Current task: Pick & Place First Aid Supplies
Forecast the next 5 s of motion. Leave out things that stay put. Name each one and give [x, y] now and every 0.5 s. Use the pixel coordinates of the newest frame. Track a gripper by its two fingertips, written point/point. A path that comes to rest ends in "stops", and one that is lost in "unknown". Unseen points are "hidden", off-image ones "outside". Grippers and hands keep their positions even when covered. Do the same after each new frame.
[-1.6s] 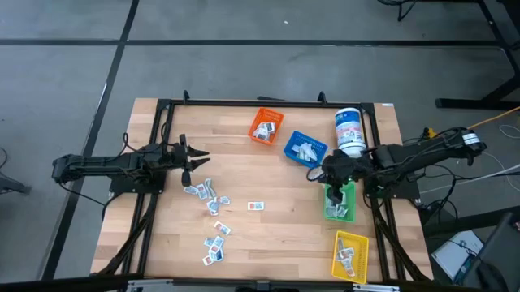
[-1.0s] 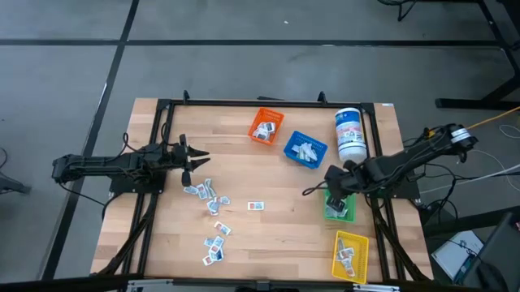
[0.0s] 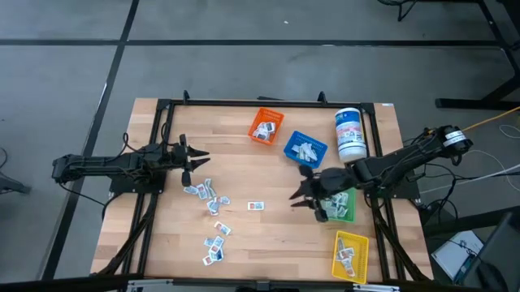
white packet with orange print: [256, 206] [256, 206] [256, 206] [256, 206] [256, 206] [257, 207] [258, 207] [259, 207] [263, 203] [285, 210] [308, 224]
robot's right gripper: [292, 205]/[290, 198] [279, 208]/[277, 201] [260, 212]/[258, 206] [258, 217]/[255, 207] [260, 212]/[257, 202] [259, 206]/[258, 204] [260, 208]/[260, 208] [264, 208]/[264, 208] [268, 204]/[268, 204] [287, 205]/[287, 205] [311, 220]/[311, 220]

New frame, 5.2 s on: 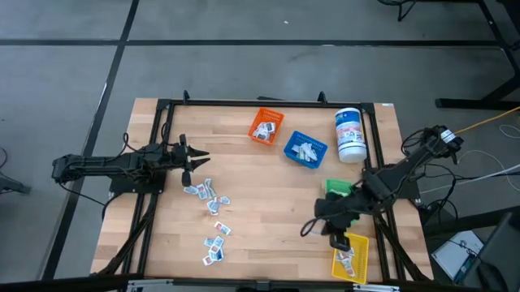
white packet with orange print: [318, 230] [343, 247] [347, 254] hidden hidden hidden [348, 251] stops
robot's right gripper: [321, 232]/[321, 232] [351, 255]/[351, 255] [360, 256]/[360, 256] [359, 253]/[360, 252] [337, 236]/[337, 234] [294, 202]/[295, 199] [267, 188]/[267, 185] [255, 190]/[256, 187] [237, 209]/[236, 204] [224, 219]/[224, 213] [224, 232]/[222, 225]

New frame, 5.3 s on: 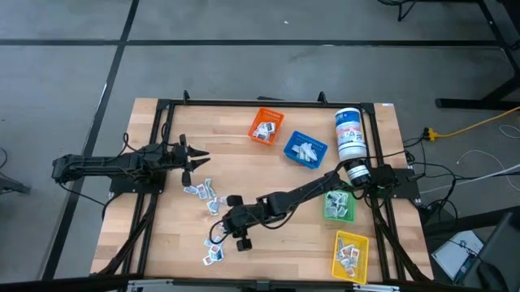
white packet with orange print: [223, 228] [223, 228] [223, 228] [221, 226] [232, 222] hidden hidden hidden hidden hidden hidden
robot's right gripper: [223, 232]/[222, 226] [223, 233]/[222, 227] [223, 230]/[222, 224] [227, 225]/[226, 224] [238, 219]/[238, 219] [257, 210]/[257, 209] [250, 216]/[251, 210] [252, 216]/[254, 211] [254, 215]/[254, 213] [264, 208]/[265, 207] [273, 202]/[273, 201]

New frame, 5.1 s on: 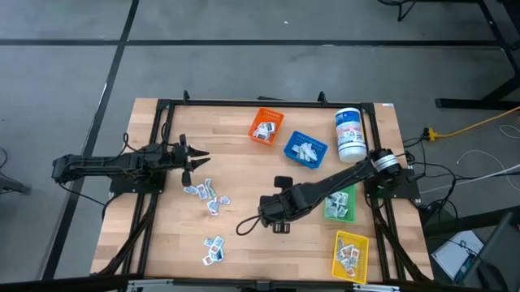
robot's right gripper: [274, 203]/[274, 203] [287, 209]/[287, 209] [317, 229]/[317, 229] [345, 250]/[345, 250] [353, 270]/[353, 269] [348, 267]/[350, 262] [330, 255]/[332, 249] [308, 235]/[309, 229] [274, 199]/[275, 193] [249, 189]/[250, 183] [229, 206]/[228, 200]

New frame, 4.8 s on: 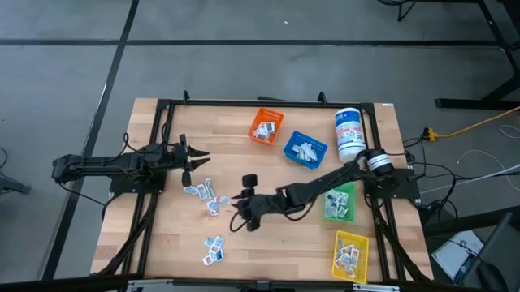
white packet with orange print: [223, 200] [223, 200] [223, 200] [223, 200] [223, 200] [223, 200] [221, 203] [226, 211] [235, 218] [247, 218] [275, 234]
robot's right gripper: [233, 201]/[232, 195] [228, 207]/[228, 201] [225, 213]/[225, 207] [221, 209]/[221, 203] [221, 203]/[221, 197] [225, 203]/[225, 197] [224, 204]/[224, 203] [227, 209]/[227, 209] [234, 215]/[234, 215] [251, 215]/[251, 214] [274, 232]/[274, 232]

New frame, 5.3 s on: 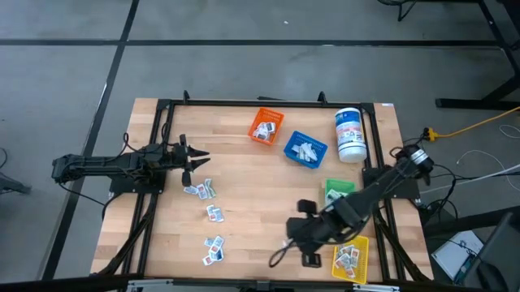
white packet with orange print: [289, 242] [324, 251] [339, 256] [342, 259] hidden [340, 260] stops
robot's right gripper: [293, 238]/[293, 237] [329, 246]/[329, 246] [352, 249]/[353, 248] [354, 257]/[354, 256] [331, 252]/[332, 251] [297, 229]/[297, 228] [289, 212]/[288, 210] [308, 204]/[308, 202] [323, 201]/[322, 200] [326, 200]/[325, 198] [327, 185]/[327, 184]

